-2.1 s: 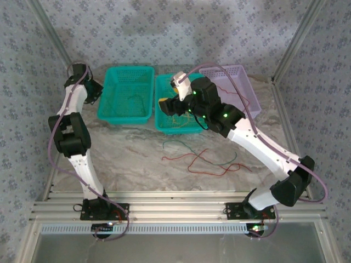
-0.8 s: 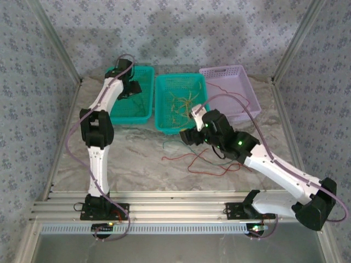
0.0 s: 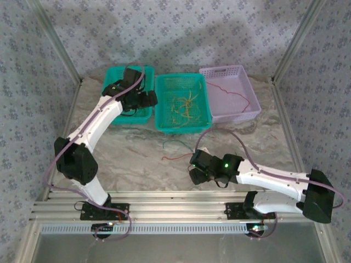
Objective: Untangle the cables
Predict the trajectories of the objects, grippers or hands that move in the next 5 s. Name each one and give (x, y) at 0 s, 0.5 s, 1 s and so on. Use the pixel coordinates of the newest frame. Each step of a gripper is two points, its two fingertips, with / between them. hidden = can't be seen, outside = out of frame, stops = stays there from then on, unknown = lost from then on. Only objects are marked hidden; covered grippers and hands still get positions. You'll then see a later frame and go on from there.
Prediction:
red cable: (209, 167) (209, 167) (197, 144) (186, 121) (174, 98) (195, 97) (216, 95) (228, 94) (226, 95) stops
green cable: (199, 153) (199, 153) (192, 151) (186, 148) (180, 146) stops
robot's left gripper: (134, 105)/(152, 100) (134, 107)/(153, 102) (134, 111)/(152, 106) (140, 120)/(158, 115) (130, 118)/(148, 113) (130, 124)/(147, 119) (131, 124)/(148, 120) (132, 125)/(150, 121) (133, 127)/(151, 123) (136, 131)/(153, 128) (140, 141)/(157, 138)
robot's right gripper: (195, 175)/(209, 168) (197, 175)/(204, 172) (193, 144)/(193, 144) (180, 121)/(180, 121) (169, 87)/(169, 87) (220, 56)/(220, 56) (231, 70)/(232, 70) (226, 84)/(226, 84) (222, 76)/(231, 77) (194, 121)/(206, 118) (199, 154)/(210, 150)

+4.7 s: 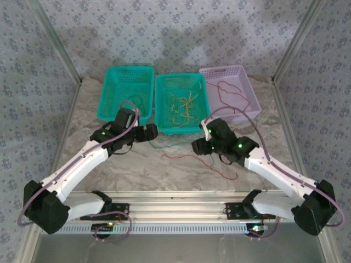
green cable: (180, 146) (180, 146) (180, 146) (180, 146) (180, 146) (180, 146) (180, 146) (181, 145) (184, 143) (185, 140) (178, 117)
robot's left gripper: (137, 134)/(154, 130) (141, 143)/(159, 140) (146, 150)/(163, 147) (149, 152)/(166, 150) (153, 146)/(169, 145) (178, 142)/(194, 147) (194, 150)/(210, 155) (202, 151)/(212, 153) (207, 152)/(207, 152) (207, 148)/(207, 148) (196, 120)/(196, 120)
robot's right gripper: (195, 144)/(206, 140) (201, 157)/(212, 153) (204, 155)/(215, 152) (203, 152)/(213, 149) (200, 150)/(210, 147) (209, 142)/(222, 139) (227, 138)/(241, 136) (228, 141)/(243, 138) (228, 141)/(244, 139) (225, 143)/(247, 139) (217, 145)/(239, 140)

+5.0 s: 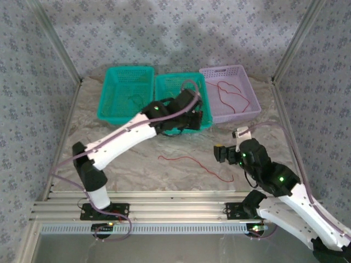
red cable: (198, 166) (198, 166) (198, 166) (198, 166) (198, 166) (198, 166) (197, 167) (195, 167) (192, 160) (202, 126) (225, 85)
green cable: (178, 117) (145, 102) (129, 95) (126, 97) (125, 101) stops
robot's left gripper: (197, 120)/(197, 120) (147, 87)/(147, 87) (135, 87)/(135, 87) (135, 92)/(135, 92) (135, 106)/(135, 106) (134, 103)/(141, 98) (133, 95)/(147, 85) (126, 85)/(142, 74) (115, 101)/(132, 89) (107, 112)/(125, 101) (108, 111)/(125, 100)
robot's right gripper: (217, 145)/(239, 140) (195, 151)/(213, 143) (185, 157)/(201, 148) (184, 156)/(200, 147) (183, 157)/(199, 148) (186, 162)/(200, 153) (185, 163)/(195, 156) (187, 158)/(188, 157) (186, 156)/(186, 156) (188, 115)/(188, 115) (225, 64)/(225, 64)

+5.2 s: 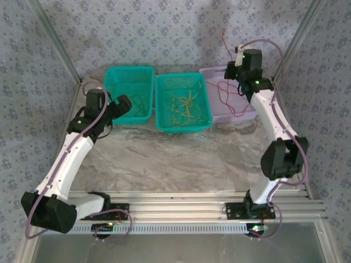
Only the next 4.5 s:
red cable: (230, 77) (231, 74) (222, 88) stops
robot's left gripper: (108, 112)/(125, 101) (109, 112)/(127, 102) (110, 112)/(128, 102) (110, 111)/(128, 101) (110, 111)/(128, 101) (107, 110)/(125, 101) (98, 117)/(119, 111) (88, 125)/(108, 120) (93, 131)/(112, 127) (95, 128)/(114, 124)
robot's right gripper: (230, 65)/(230, 65) (232, 61)/(232, 61) (224, 82)/(224, 82) (225, 88)/(225, 88) (223, 91)/(230, 94) (230, 77)/(243, 81) (242, 112)/(262, 116) (238, 127)/(257, 130) stops

